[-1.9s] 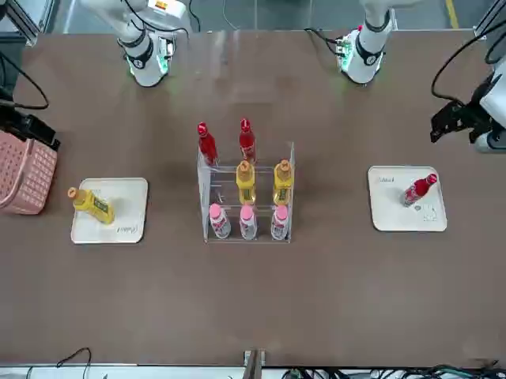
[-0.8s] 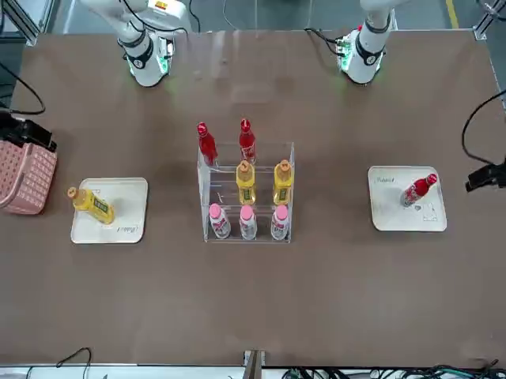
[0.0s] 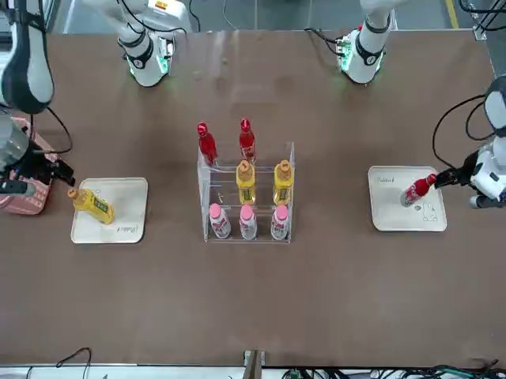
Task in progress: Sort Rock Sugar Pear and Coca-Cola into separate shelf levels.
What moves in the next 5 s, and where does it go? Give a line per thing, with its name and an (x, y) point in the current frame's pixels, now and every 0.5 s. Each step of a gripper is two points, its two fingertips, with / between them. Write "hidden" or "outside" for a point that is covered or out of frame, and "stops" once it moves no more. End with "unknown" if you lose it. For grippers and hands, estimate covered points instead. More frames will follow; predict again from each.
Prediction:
red Coca-Cola bottle: (418, 190) (418, 190) (418, 190) (420, 192) (400, 177) (371, 159) (319, 148) (299, 144) (287, 145) stops
left gripper: (75, 179)/(70, 186) (81, 185)/(74, 188) (87, 186)/(69, 189) (89, 186)/(69, 189) (88, 187)/(70, 189) (87, 188)/(70, 189) (84, 189)/(70, 191) stops
right gripper: (434, 179)/(436, 188) (426, 177)/(430, 187) (425, 175)/(430, 184) (426, 176)/(432, 185) (405, 160)/(412, 167) (374, 141)/(383, 145) (319, 130)/(328, 133) (296, 127)/(305, 130) (283, 130)/(293, 132) stops

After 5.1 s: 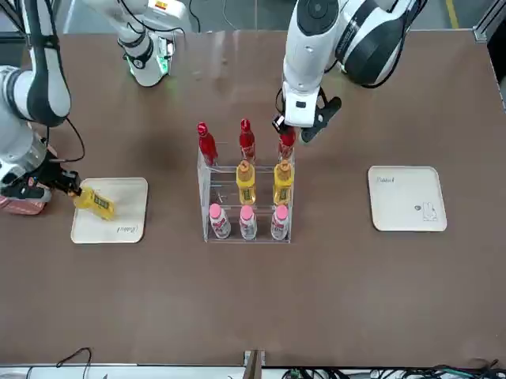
yellow pear drink bottle: (93, 202) (90, 189) (128, 182) (165, 176) (202, 170) (206, 173) (210, 179) (213, 184) stops
left gripper: (81, 191)/(71, 194) (74, 178)/(65, 182) (115, 170)/(106, 174) (156, 162)/(148, 166) (197, 153)/(189, 157) (202, 156)/(195, 160) (209, 163)/(200, 167) (213, 168)/(205, 171) (218, 169)/(203, 171) (181, 190)/(167, 188) (105, 189)/(96, 190)
right gripper: (281, 129)/(292, 130) (276, 137)/(286, 138) (275, 141)/(286, 141) (275, 145)/(286, 145) (274, 148)/(285, 148) (330, 153)/(335, 159) (395, 172)/(399, 179) (432, 163)/(435, 171) (436, 144)/(439, 152) (437, 139)/(440, 146) (436, 139)/(439, 146)

